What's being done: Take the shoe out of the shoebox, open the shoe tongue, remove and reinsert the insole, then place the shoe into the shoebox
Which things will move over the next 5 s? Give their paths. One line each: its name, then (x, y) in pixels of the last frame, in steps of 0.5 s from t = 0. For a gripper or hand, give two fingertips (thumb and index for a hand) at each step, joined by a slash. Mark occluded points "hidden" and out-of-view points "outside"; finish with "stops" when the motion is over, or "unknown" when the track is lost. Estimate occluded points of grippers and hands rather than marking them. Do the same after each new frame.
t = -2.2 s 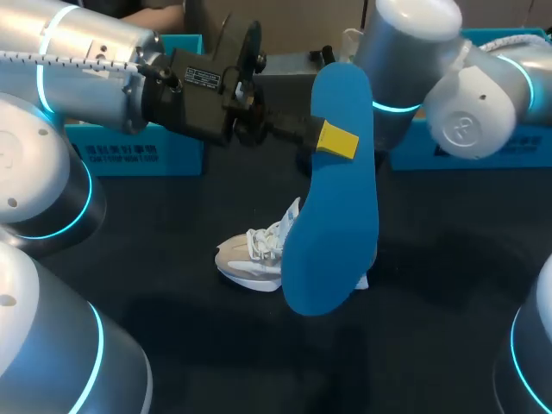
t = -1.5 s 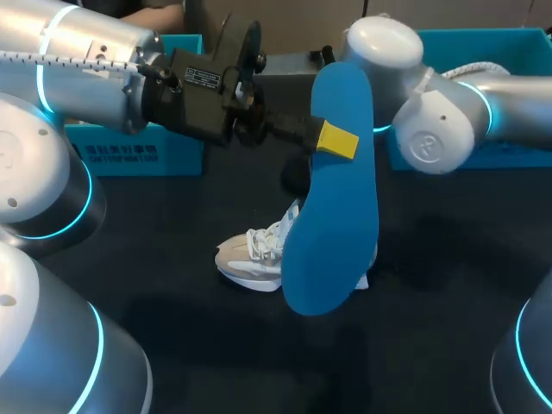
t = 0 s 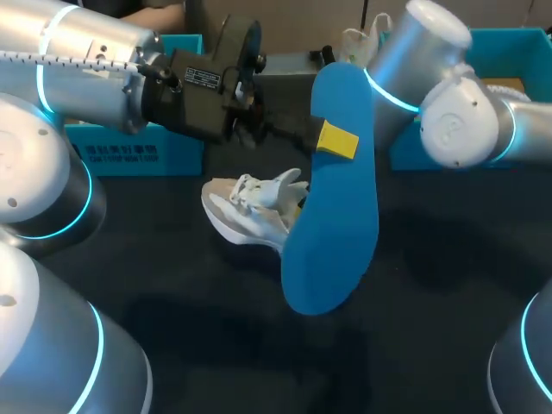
white sneaker: (276, 226) (270, 232) (274, 234) (288, 234) (300, 239) (301, 248) (301, 255) stops
robot's right gripper: (300, 222)/(300, 221) (290, 235)/(292, 235) (293, 235)/(294, 235) (309, 234)/(310, 234) (322, 244)/(324, 244) (321, 260)/(322, 260) (306, 256)/(327, 260) (305, 238)/(339, 252) (321, 232)/(347, 248) stops

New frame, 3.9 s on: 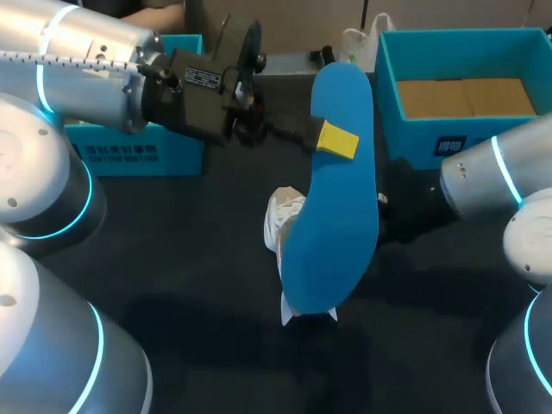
blue and black insole: (335, 193) (335, 193) (335, 193) (335, 193) (335, 193) (335, 193) (335, 193) (335, 193) (340, 184) (331, 170) (312, 159)
robot's left gripper: (356, 150)/(356, 149) (356, 150)/(356, 149) (356, 150)/(356, 149) (356, 150)/(356, 149) (356, 150)/(356, 149) (356, 150)/(356, 149) (356, 150)/(356, 149) (356, 150)/(356, 149) (357, 148)/(357, 148) (348, 158)/(348, 159) (317, 152)/(317, 155)
robot's right gripper: (320, 232)/(347, 248) (322, 234)/(347, 250) (321, 234)/(346, 252) (332, 230)/(354, 250) (336, 235)/(358, 255) (338, 231)/(357, 251) (353, 221)/(361, 243) (352, 193)/(359, 218) (352, 185)/(361, 209) stops

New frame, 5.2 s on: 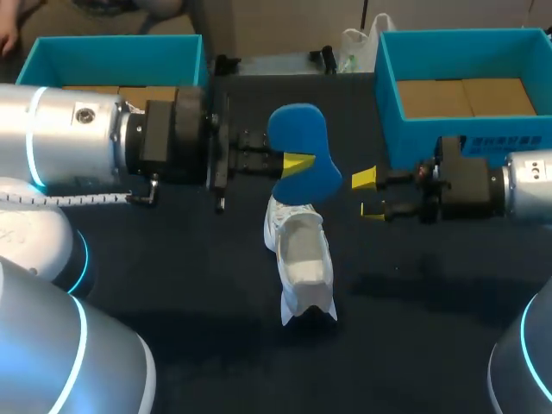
blue and black insole: (304, 155) (303, 162) (300, 172) (298, 181) (294, 191) (288, 202) (289, 216) (300, 217) (316, 219) (330, 219) (333, 211)
human hand: (16, 42)/(5, 54) (11, 41)/(3, 53) (12, 40)/(3, 52) (13, 39)/(3, 51) (14, 38)/(3, 51) (14, 39)/(3, 53) (16, 41)/(3, 53) (31, 48)/(18, 62) (34, 53)/(21, 64) stops
robot's left gripper: (314, 156)/(314, 159) (311, 163)/(311, 166) (303, 169)/(303, 172) (298, 197)/(297, 199) (295, 204)/(295, 206) (290, 218)/(290, 220) (291, 232)/(291, 233) (302, 235)/(302, 236) (323, 239)/(323, 240) (337, 241)/(336, 242) (337, 238)/(337, 243)
robot's right gripper: (352, 185)/(361, 210) (352, 186)/(361, 210) (352, 185)/(361, 210) (352, 185)/(361, 210) (352, 185)/(361, 210) (352, 186)/(361, 210) (346, 187)/(353, 212) (336, 183)/(342, 209) (329, 183)/(334, 208) (329, 194)/(330, 201) (331, 196)/(331, 197)

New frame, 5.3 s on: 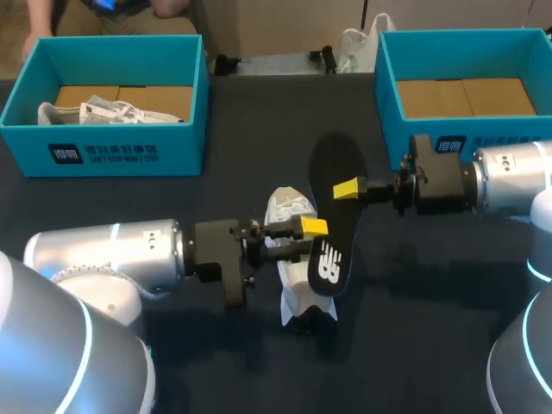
blue and black insole: (336, 212) (337, 221) (332, 226) (327, 229) (322, 230) (319, 234) (320, 234) (318, 221) (316, 219) (318, 217) (322, 214)
robot's left gripper: (325, 229)/(322, 246) (295, 196)/(280, 224) (283, 173)/(253, 200) (292, 165)/(251, 190) (292, 164)/(246, 187) (312, 155)/(260, 180) (328, 156)/(271, 175) (320, 163)/(263, 180) (322, 164)/(264, 178) (323, 163)/(265, 178) (317, 154)/(260, 174)
robot's right gripper: (334, 196)/(334, 197) (337, 203)/(337, 204) (330, 211)/(330, 213) (326, 211)/(326, 212) (320, 214)/(320, 215) (317, 218)/(318, 220) (318, 217)/(318, 218) (314, 204)/(314, 205) (313, 203)/(314, 204) (315, 201)/(315, 202) (320, 197)/(320, 198)

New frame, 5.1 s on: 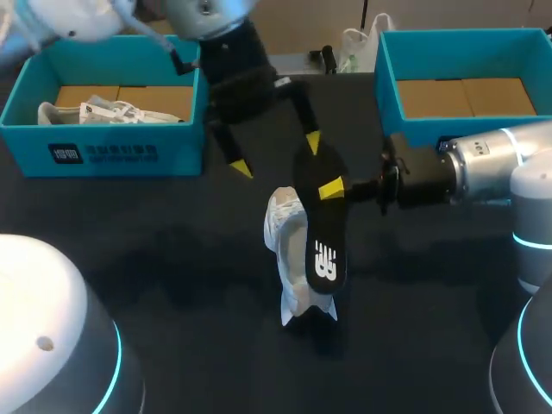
blue and black insole: (323, 214) (322, 214) (322, 214) (319, 211) (310, 212) (294, 217) (284, 218) (281, 219) (275, 223) (271, 217) (271, 216)
robot's left gripper: (311, 152)/(255, 173) (279, 152)/(231, 181) (265, 151)/(228, 189) (268, 157)/(243, 194) (265, 162)/(257, 195) (280, 165)/(280, 195) (289, 173)/(289, 186) (290, 184)/(290, 186) (282, 185)/(282, 187) (278, 181)/(278, 184) (278, 179)/(278, 182)
robot's right gripper: (320, 197)/(320, 198) (320, 191)/(321, 192) (320, 197)/(320, 199) (316, 194)/(316, 196) (310, 194)/(310, 195) (288, 200)/(288, 201) (280, 200)/(280, 201) (281, 199)/(281, 203) (304, 197)/(311, 220) (340, 209)/(350, 220) (353, 206)/(364, 199)

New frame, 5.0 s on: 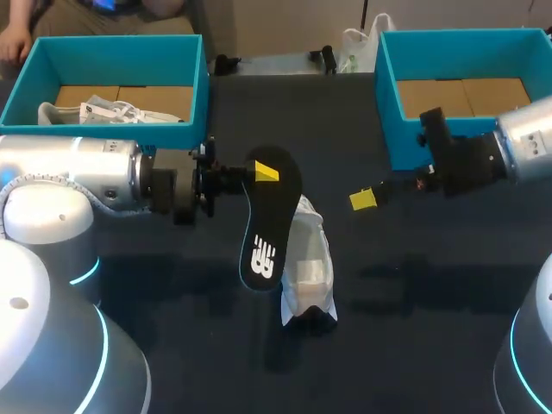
blue and black insole: (271, 216) (271, 216) (271, 216) (264, 214) (253, 211) (237, 213) (245, 229) (253, 245) (260, 261) (265, 267) (267, 271)
robot's left gripper: (278, 179)/(278, 182) (278, 179)/(278, 182) (278, 179)/(278, 182) (278, 179)/(278, 182) (272, 180)/(272, 184) (261, 190)/(261, 194) (271, 220)/(271, 223) (277, 242)/(277, 246) (280, 244)/(280, 247) (280, 244)/(280, 248) (285, 256)/(286, 259)
robot's right gripper: (353, 206)/(364, 199) (352, 205)/(363, 198) (351, 205)/(357, 181) (350, 207)/(352, 171) (353, 211)/(353, 165) (366, 225)/(361, 175) (370, 233)/(362, 182) (372, 263)/(363, 213) (370, 261)/(361, 212) (371, 261)/(359, 212) (359, 266)/(349, 219)

